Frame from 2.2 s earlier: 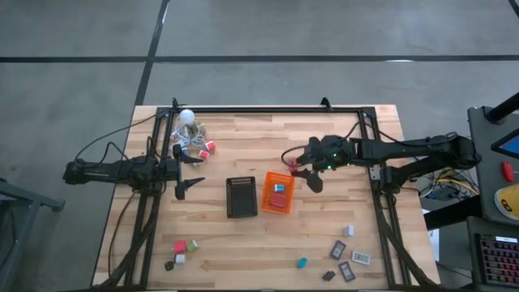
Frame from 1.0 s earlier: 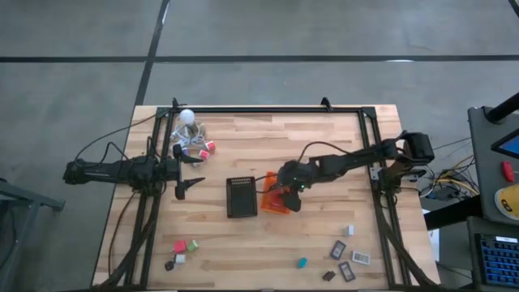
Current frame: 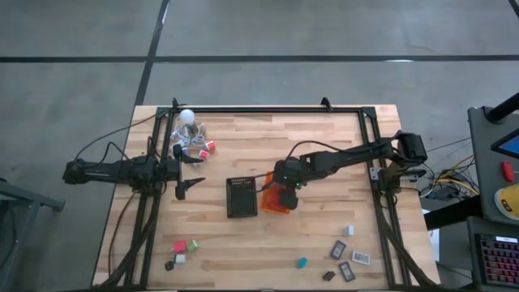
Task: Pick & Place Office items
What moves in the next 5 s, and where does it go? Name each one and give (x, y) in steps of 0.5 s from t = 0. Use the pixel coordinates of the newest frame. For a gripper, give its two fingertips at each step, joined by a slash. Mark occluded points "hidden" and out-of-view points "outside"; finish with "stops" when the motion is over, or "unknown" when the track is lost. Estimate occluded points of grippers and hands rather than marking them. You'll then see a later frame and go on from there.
robot's right gripper: (280, 195)/(282, 185) (280, 198)/(282, 188) (280, 199)/(282, 187) (278, 200)/(281, 186) (278, 199)/(281, 186) (278, 193)/(280, 179) (284, 187)/(286, 173) (283, 194)/(284, 178) (272, 200)/(272, 182) (279, 193)/(278, 175) (287, 167)/(289, 149)

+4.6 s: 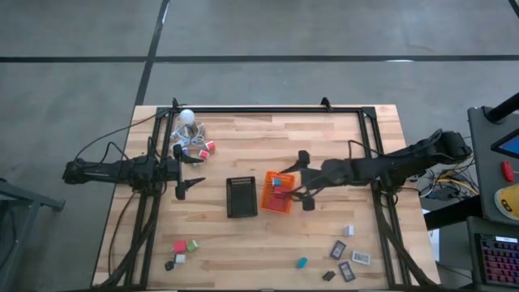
robot's left gripper: (204, 161)/(206, 178) (204, 161)/(206, 178) (204, 161)/(206, 178) (204, 161)/(206, 178) (204, 161)/(206, 178) (202, 158)/(204, 174) (200, 152)/(205, 167) (190, 154)/(202, 162) (184, 160)/(198, 166) stops
robot's right gripper: (281, 190)/(280, 171) (288, 164)/(290, 146) (288, 153)/(291, 133) stops

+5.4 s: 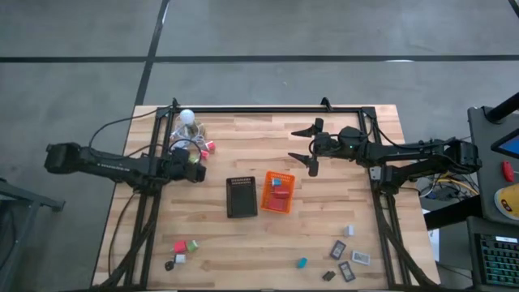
green and white stamp: (195, 161) (195, 161) (195, 161) (195, 160) (198, 158) (208, 156) (225, 160) (246, 172) (264, 181) (274, 185) (273, 186)
robot's left gripper: (189, 159)/(202, 164) (190, 160)/(201, 164) (191, 160)/(202, 164) (191, 160)/(202, 164) (194, 158)/(205, 163) (204, 151)/(214, 158) (224, 156)/(230, 167) (248, 166)/(250, 179) (268, 177)/(267, 191) (273, 181)/(272, 195) (273, 182)/(272, 195)

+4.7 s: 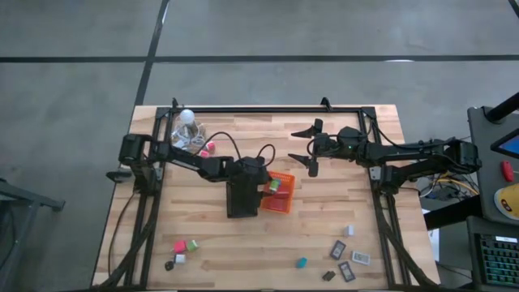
robot's left gripper: (274, 181)/(272, 195) (272, 182)/(271, 195) (270, 182)/(269, 195) (271, 181)/(270, 195) (271, 181)/(270, 196) (259, 157)/(263, 172) (216, 155)/(228, 161) (201, 162)/(214, 166) (197, 154)/(210, 158) stops

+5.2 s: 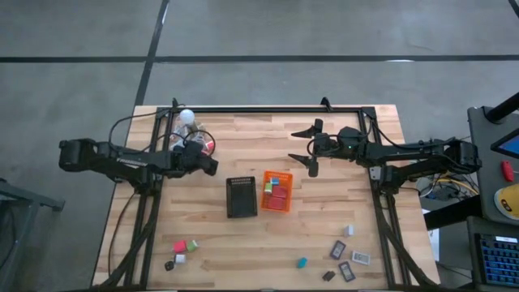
robot's left gripper: (199, 152)/(211, 157) (200, 153)/(211, 158) (202, 154)/(211, 158) (203, 154)/(210, 157) (205, 157)/(211, 160) (215, 159)/(220, 163) (221, 150)/(227, 159) (212, 151)/(216, 164) (209, 148)/(213, 161) (211, 150)/(214, 163) (215, 152)/(218, 164)

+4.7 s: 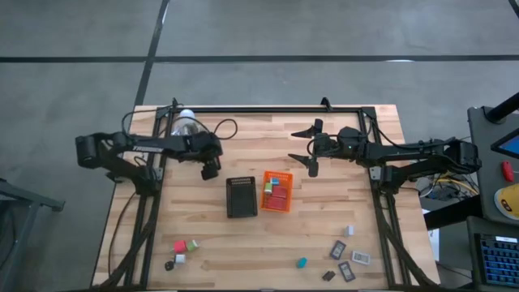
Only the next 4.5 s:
red and white stamp: hidden hidden hidden hidden hidden hidden (262, 181) (277, 187) (281, 191) (280, 191)
robot's left gripper: (213, 151)/(216, 163) (215, 151)/(218, 164) (214, 154)/(216, 162) (214, 155)/(216, 161) (222, 148)/(224, 154) (248, 152)/(249, 159) (266, 177)/(266, 184) (279, 184)/(279, 191) stops

